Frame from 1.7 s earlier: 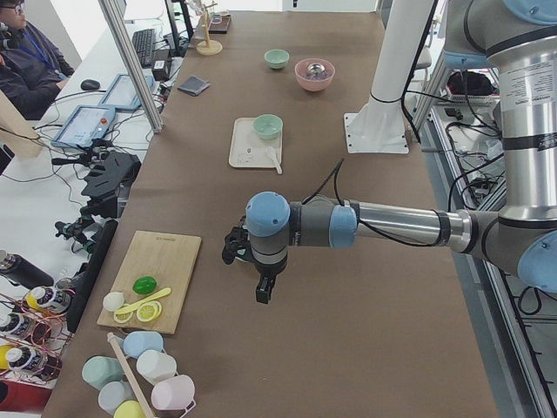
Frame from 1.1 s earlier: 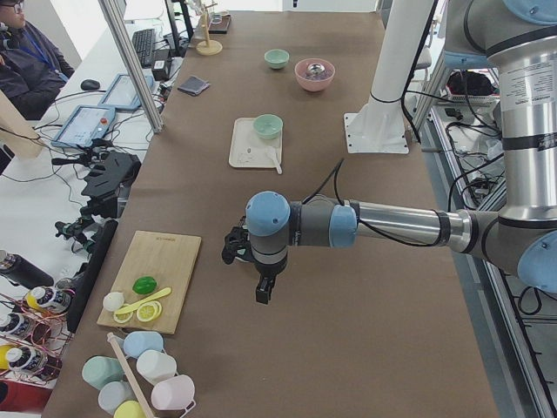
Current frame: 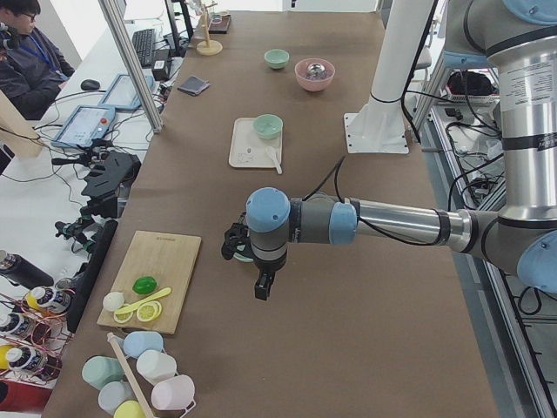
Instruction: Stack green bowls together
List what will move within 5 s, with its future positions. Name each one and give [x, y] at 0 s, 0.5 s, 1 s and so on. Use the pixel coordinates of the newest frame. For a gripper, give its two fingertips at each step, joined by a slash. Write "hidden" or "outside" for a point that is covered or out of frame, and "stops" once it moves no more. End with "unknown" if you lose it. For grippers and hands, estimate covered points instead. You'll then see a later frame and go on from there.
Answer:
robot's left gripper: [266, 294]/[276, 264] [260, 288]/[271, 259] [242, 274]/[258, 247] [217, 273]/[238, 249] [218, 280]/[234, 253] [223, 271]/[232, 245] [224, 266]/[231, 243] [231, 264]/[237, 246] [234, 264]/[238, 253] [237, 264]/[239, 256] [241, 262]/[243, 255]
robot's right gripper: [293, 9]/[292, 2] [288, 8]/[285, 0] [284, 6]/outside [278, 4]/outside [271, 13]/[270, 9] [266, 30]/[267, 24] [266, 34]/[267, 27] stops

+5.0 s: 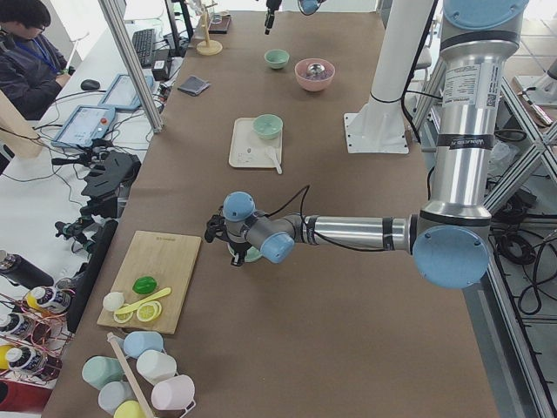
green bowl: [247, 249] [247, 249] [246, 248] [245, 234] [244, 216] [243, 197] [250, 167] [260, 133] [266, 117] stops
robot's left gripper: [241, 262]/[243, 255] [245, 263]/[247, 257] [246, 263]/[247, 259] [246, 261]/[246, 260] [243, 245]/[244, 245] [242, 200]/[242, 199] [252, 148]/[252, 147] [266, 129]/[266, 128] stops

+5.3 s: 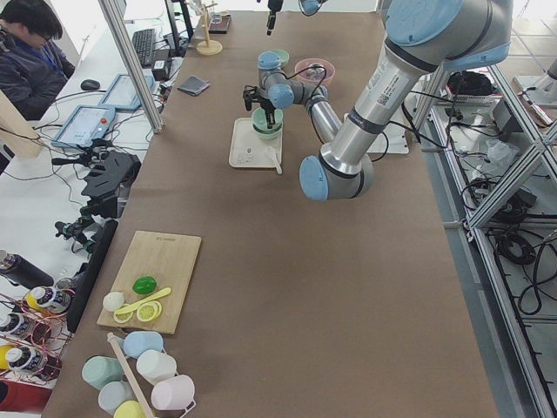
robot's left gripper: [270, 129]/[270, 129] [269, 130]/[269, 130] [269, 133]/[268, 132] [270, 133]/[270, 133] [271, 133]/[271, 133] [271, 134]/[271, 134] [270, 135]/[270, 134] [270, 137]/[269, 133] [271, 133]/[269, 123] [267, 139]/[266, 124] [238, 178]/[244, 160]

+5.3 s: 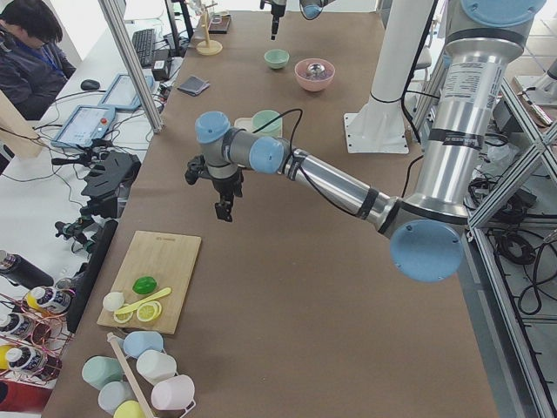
green bowl: [277, 58] [277, 58] [277, 58] [277, 58] [277, 58] [277, 58] [277, 59] [278, 60] [266, 66] [261, 75] [264, 89]
robot's left gripper: [230, 222]/[239, 199] [232, 251]/[242, 225] [238, 255]/[249, 230] [239, 256]/[249, 231] [242, 259]/[251, 233] [242, 259]/[252, 233] [242, 259]/[252, 233] [242, 259]/[252, 233] [243, 262]/[252, 236] [245, 266]/[254, 240] [251, 275]/[259, 248]
robot's right gripper: [273, 42]/[273, 34] [274, 51]/[273, 43] [277, 54]/[277, 47] [280, 54]/[280, 49] [280, 55]/[280, 52] [280, 55]/[280, 53] [280, 55]/[280, 53] [279, 54]/[279, 54] [265, 59]/[265, 59] [258, 72]/[258, 72] [264, 86]/[264, 86]

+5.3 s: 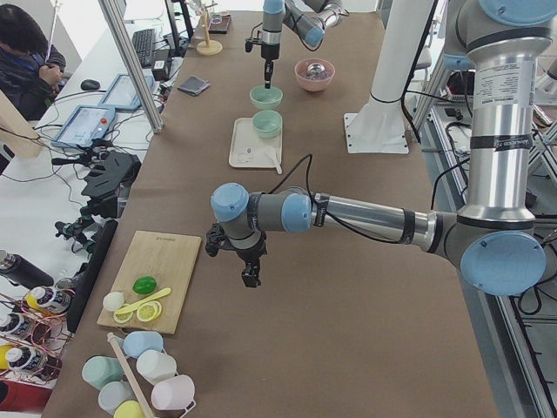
green bowl: [266, 98] [267, 107] [268, 111] [269, 114] [270, 115] stops
robot's left gripper: [258, 284]/[264, 256] [267, 294]/[271, 265] stops
robot's right gripper: [267, 91]/[267, 90] [268, 101]/[268, 100] [269, 106]/[269, 105] stops

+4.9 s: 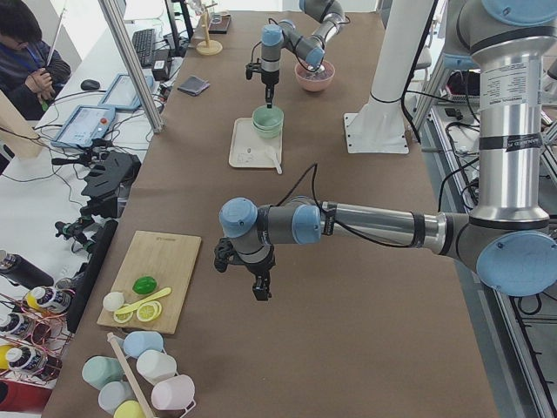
robot's left gripper: [268, 296]/[272, 267] [268, 296]/[272, 267] [268, 296]/[272, 267] [275, 311]/[277, 279] [278, 319]/[278, 285] [283, 309]/[282, 275] [283, 309]/[282, 275] [282, 310]/[282, 276] [280, 311]/[280, 277] [281, 311]/[280, 278] [285, 322]/[283, 288]
robot's right gripper: [269, 109]/[269, 109] [268, 111]/[269, 108] [265, 111]/[267, 102] [256, 95]/[258, 86] [255, 59]/[254, 49] [268, 36]/[266, 26] [282, 17]/[282, 8] [288, 6]/outside [296, 2]/outside stops

